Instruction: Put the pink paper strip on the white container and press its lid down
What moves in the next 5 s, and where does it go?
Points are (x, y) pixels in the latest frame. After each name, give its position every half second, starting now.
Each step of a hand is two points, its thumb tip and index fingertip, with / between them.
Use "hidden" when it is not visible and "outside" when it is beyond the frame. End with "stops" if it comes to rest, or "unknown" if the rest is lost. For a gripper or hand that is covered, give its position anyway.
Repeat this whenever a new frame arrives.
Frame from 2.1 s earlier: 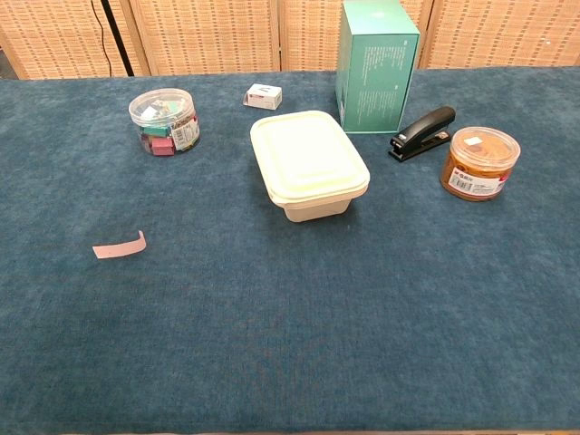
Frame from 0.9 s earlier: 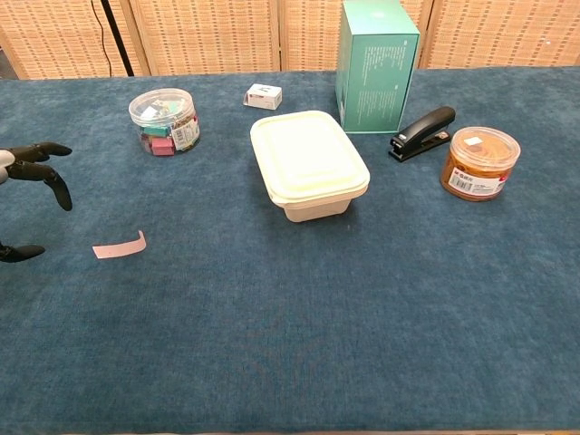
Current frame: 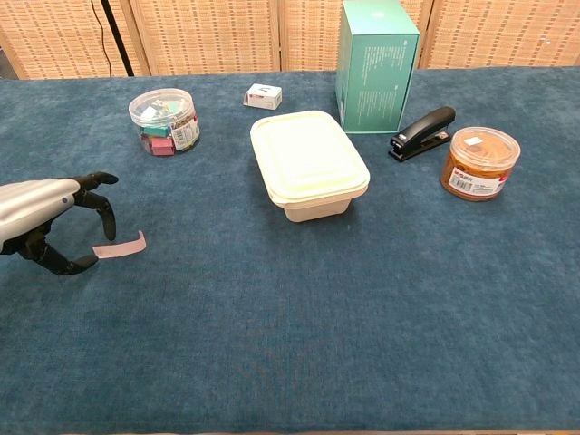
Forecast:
pink paper strip: (121, 247) (121, 247) (121, 250) (125, 218) (178, 156) (261, 92) (293, 109) (305, 126) (300, 124) (296, 127) (292, 128)
left robot hand: (97, 258)/(111, 239) (108, 258)/(115, 247) (108, 252)/(112, 247) (112, 215)/(114, 213) (165, 150)/(168, 149) (249, 81)/(254, 81) (283, 100)/(287, 100) (297, 113)/(301, 114) (293, 111)/(297, 111) (286, 114)/(304, 101) (260, 108)/(320, 46)

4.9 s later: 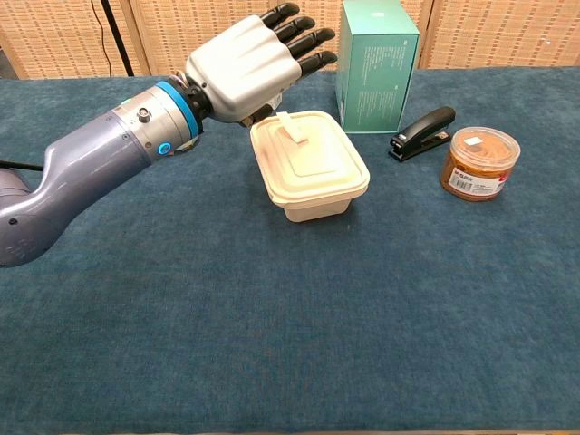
pink paper strip: (292, 128) (292, 129) (292, 129) (292, 129) (292, 129) (292, 129) (292, 129) (293, 127) (297, 124) (303, 128) (307, 128)
left robot hand: (272, 108)/(336, 57) (212, 107)/(256, 0) outside outside outside outside outside outside outside outside outside
right robot hand: outside outside outside (534, 206)/(454, 98) (412, 126)/(358, 105) (365, 101)/(328, 110) (339, 105)/(308, 119) (330, 115)/(302, 129) (332, 123)/(305, 140) (333, 129)/(307, 147) (341, 129)/(316, 147)

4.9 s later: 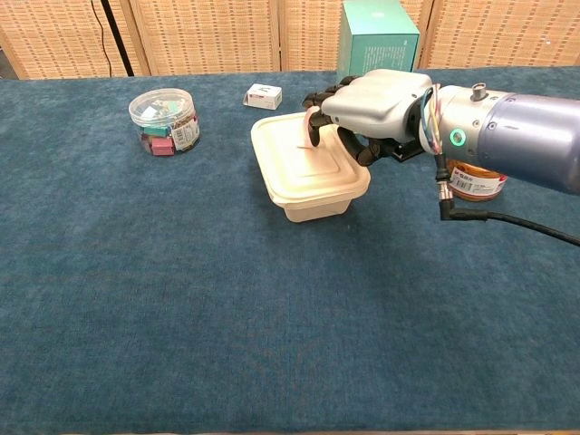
right robot hand: (341, 129)/(315, 146) (342, 131)/(321, 150) (339, 125)/(322, 147) (325, 122)/(308, 145) (321, 125)/(305, 148) (318, 127)/(303, 150) (310, 131)/(297, 152) (312, 126)/(300, 148) (316, 122)/(306, 147) (306, 127)/(300, 153) (320, 121)/(310, 145)

